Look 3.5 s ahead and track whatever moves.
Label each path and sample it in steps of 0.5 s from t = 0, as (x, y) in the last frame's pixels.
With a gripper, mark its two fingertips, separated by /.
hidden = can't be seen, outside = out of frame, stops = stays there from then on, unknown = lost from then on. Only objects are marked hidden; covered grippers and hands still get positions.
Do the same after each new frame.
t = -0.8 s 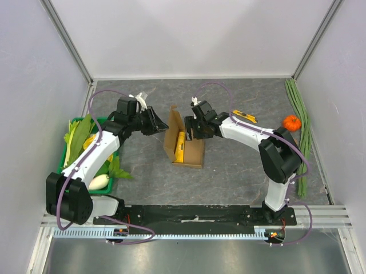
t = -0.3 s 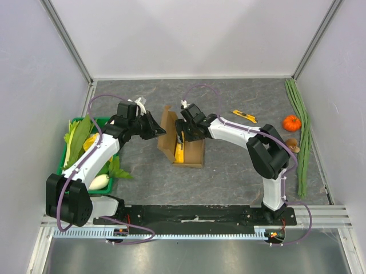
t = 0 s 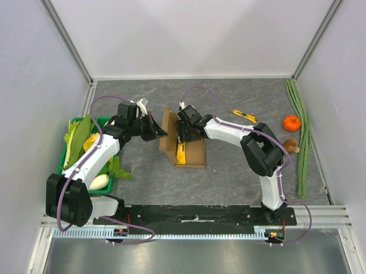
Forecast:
yellow tube: (181, 149) (183, 149) (186, 142) (190, 132) (213, 133) (217, 137) stops
brown cardboard box with lid: (182, 141) (183, 141) (181, 139) (177, 136) (175, 134) (177, 135) stops
robot's left gripper: (167, 134)/(167, 134) (167, 135)/(167, 135) (165, 135)/(165, 135) (161, 129)/(161, 129) (158, 127)/(158, 127) (155, 123)/(162, 120) (150, 119)/(163, 116) (136, 123)/(150, 123)
robot's right gripper: (180, 142)/(190, 140) (180, 143)/(190, 140) (184, 140)/(189, 139) (187, 118)/(192, 117) (212, 122)/(217, 121) (210, 131)/(222, 130) (212, 117)/(231, 117) (242, 107)/(264, 109)

